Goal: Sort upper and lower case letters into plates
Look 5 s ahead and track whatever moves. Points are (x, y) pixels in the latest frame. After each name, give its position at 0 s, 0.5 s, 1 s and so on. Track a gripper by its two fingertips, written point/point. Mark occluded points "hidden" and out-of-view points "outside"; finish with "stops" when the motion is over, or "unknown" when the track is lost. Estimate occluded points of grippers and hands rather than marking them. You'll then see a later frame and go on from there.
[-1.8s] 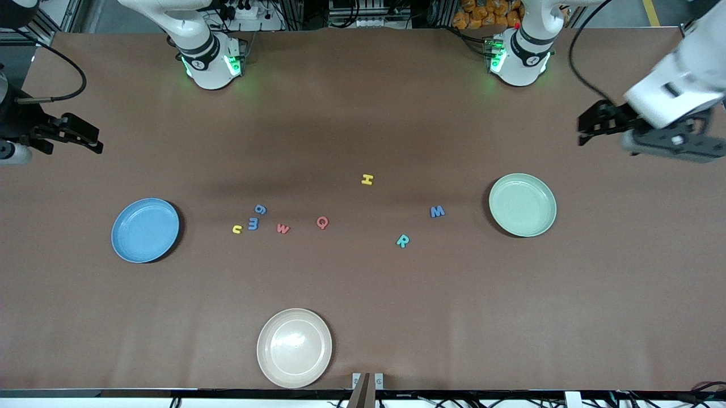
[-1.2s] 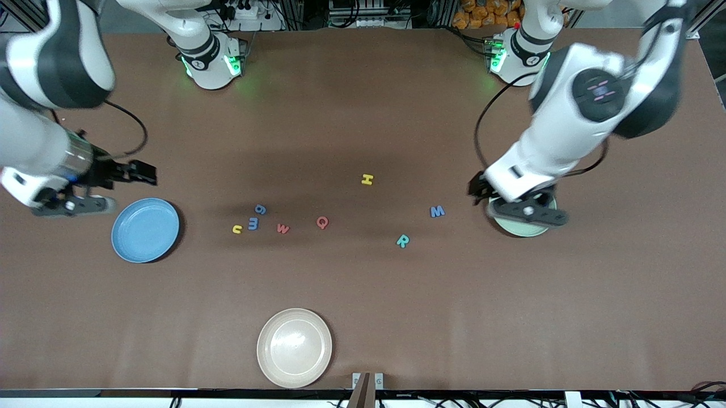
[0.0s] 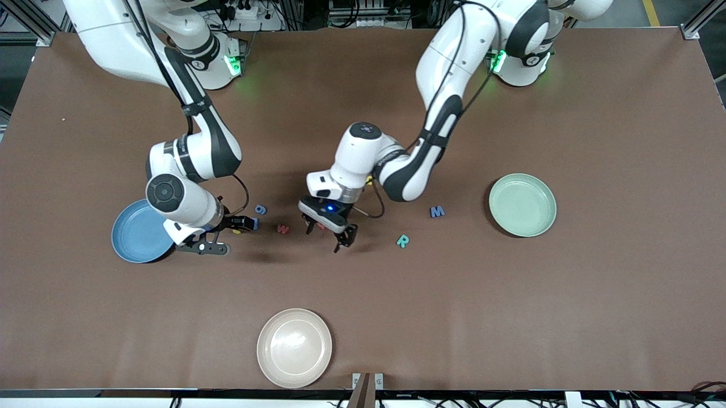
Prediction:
yellow lowercase u: (237, 229) hidden hidden hidden hidden hidden hidden hidden hidden hidden (153, 232)
red uppercase Q: (322, 222) (322, 222) (322, 222) (322, 222) (323, 223) (324, 223) (325, 223) (326, 224) (334, 228) (353, 238) (423, 266)
robot's left gripper: (309, 234)/(335, 251) (296, 217)/(319, 233) (305, 221)/(329, 236) (309, 221)/(333, 234) (315, 224)/(328, 231) (315, 224)/(327, 231) (316, 225)/(325, 230) (318, 225)/(328, 230) (325, 228)/(335, 233) (344, 240)/(355, 244) (427, 268)/(439, 272)
robot's right gripper: (217, 225)/(247, 227) (225, 229)/(254, 233) (219, 230)/(247, 234) (216, 228)/(244, 232) (217, 227)/(244, 231) (217, 228)/(244, 231) (226, 230)/(236, 232) (190, 228)/(198, 229) (147, 226)/(156, 226) (143, 225)/(152, 225) (137, 225)/(159, 225)

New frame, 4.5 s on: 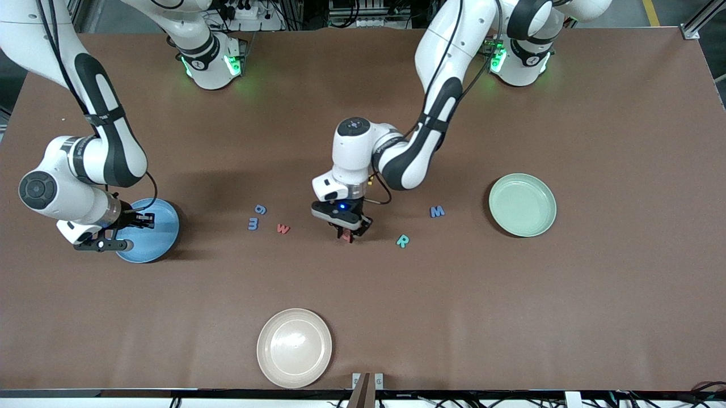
red uppercase Q: (347, 236) (420, 265) hidden hidden hidden (514, 198) stops
robot's left gripper: (341, 238)/(352, 242) (418, 267)/(430, 270) (514, 254)/(527, 256) (506, 216)/(524, 217) (471, 213)/(503, 218) (375, 216)/(407, 219) (354, 206)/(383, 206) (350, 192)/(379, 193) (353, 184)/(381, 188) (353, 179)/(380, 183) (356, 178)/(376, 181)
robot's right gripper: (143, 225)/(152, 225) (137, 225)/(158, 225) (173, 226)/(204, 225) (215, 222)/(244, 222) (237, 223)/(265, 224) (244, 225)/(264, 226) (245, 227)/(253, 228) (190, 226)/(199, 226) (131, 223)/(143, 221) (129, 223)/(159, 219) (169, 220)/(200, 220)

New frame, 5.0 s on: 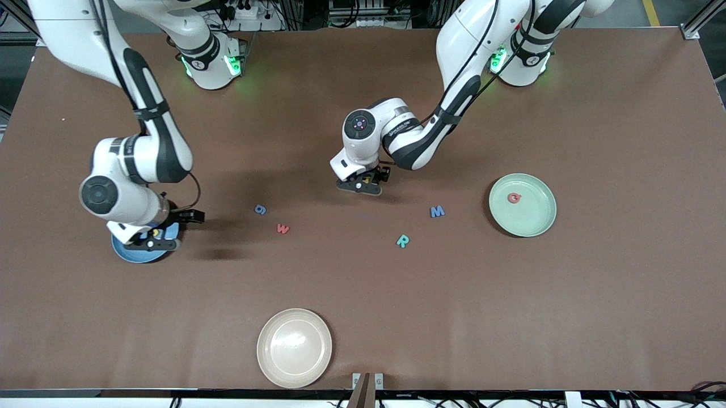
blue lowercase g: (260, 210) (260, 210) (260, 210) (260, 210) (260, 210) hidden hidden hidden hidden hidden (169, 228)
yellow uppercase H: (366, 179) (366, 179) (375, 184) hidden hidden hidden hidden (534, 206) stops
robot's left gripper: (355, 178)/(376, 181) (360, 178)/(370, 180) (369, 179)/(379, 181) (422, 208)/(433, 211) (516, 211)/(528, 215) (529, 198)/(549, 204) (451, 210)/(484, 215) (394, 225)/(425, 221) (401, 226)/(431, 224) (389, 228)/(415, 244) (394, 235)/(416, 256)
robot's right gripper: (167, 220)/(198, 220) (188, 215)/(218, 220) (220, 204)/(247, 214) (237, 199)/(263, 208) (248, 200)/(274, 208) (246, 202)/(272, 210) (247, 205)/(272, 213) (256, 211)/(267, 214) (225, 215)/(236, 218) (158, 225)/(170, 225) (145, 222)/(170, 222)

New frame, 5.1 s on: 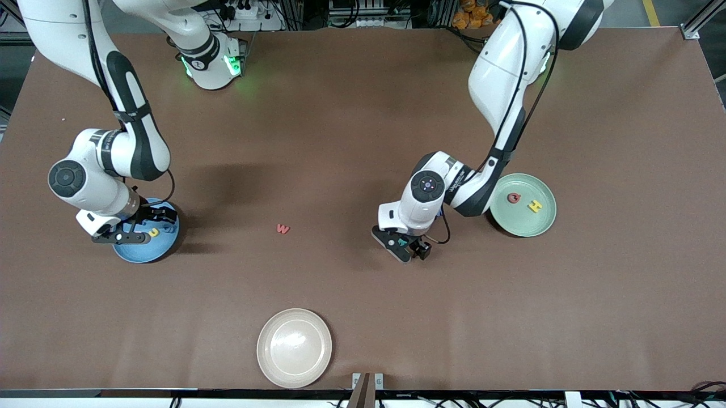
robot's left gripper: (392, 236)/(414, 255) (390, 241)/(411, 257) (390, 242)/(408, 256) (393, 237)/(409, 249) (398, 240)/(405, 245) (429, 237)/(437, 242) (515, 230)/(524, 236) (523, 206)/(537, 214) (462, 214)/(491, 225) (421, 241)/(449, 237) (428, 234)/(453, 225)
robot's right gripper: (143, 222)/(172, 221) (168, 225)/(199, 226) (211, 228)/(243, 222) (233, 231)/(260, 212) (260, 229)/(276, 203) (277, 238)/(288, 212) (275, 243)/(285, 216) (273, 244)/(283, 217) (275, 243)/(284, 216) (278, 241)/(284, 223) (280, 237)/(283, 228)

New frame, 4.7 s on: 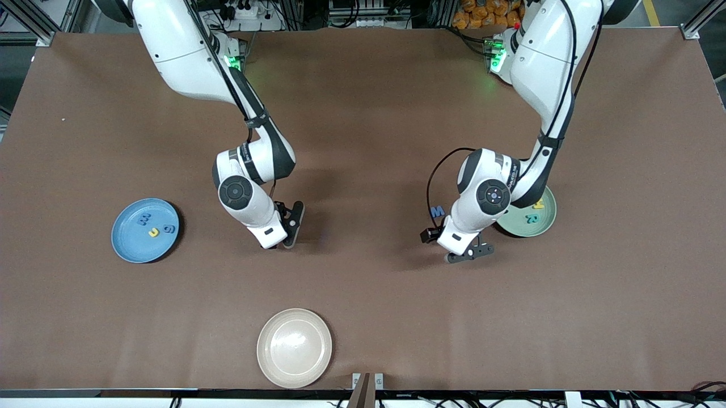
blue uppercase M: (437, 211) hidden hidden hidden hidden hidden hidden hidden (510, 211) stops
robot's left gripper: (426, 241)/(453, 235) (420, 228)/(446, 219) (425, 220)/(451, 213) (425, 218)/(448, 211) (428, 216)/(440, 213) (454, 219)/(467, 217) (509, 212)/(522, 212) (507, 209)/(523, 210) (505, 217)/(537, 220) (558, 235)/(597, 233) (610, 236)/(656, 231)
robot's right gripper: (280, 238)/(283, 226) (277, 240)/(279, 231) (217, 257)/(222, 249) (145, 235)/(153, 230) (113, 236)/(141, 223) (105, 239)/(138, 225) (104, 226)/(137, 218) (69, 204)/(104, 201) (21, 159)/(62, 158) (19, 148)/(64, 153) (20, 147)/(66, 152)

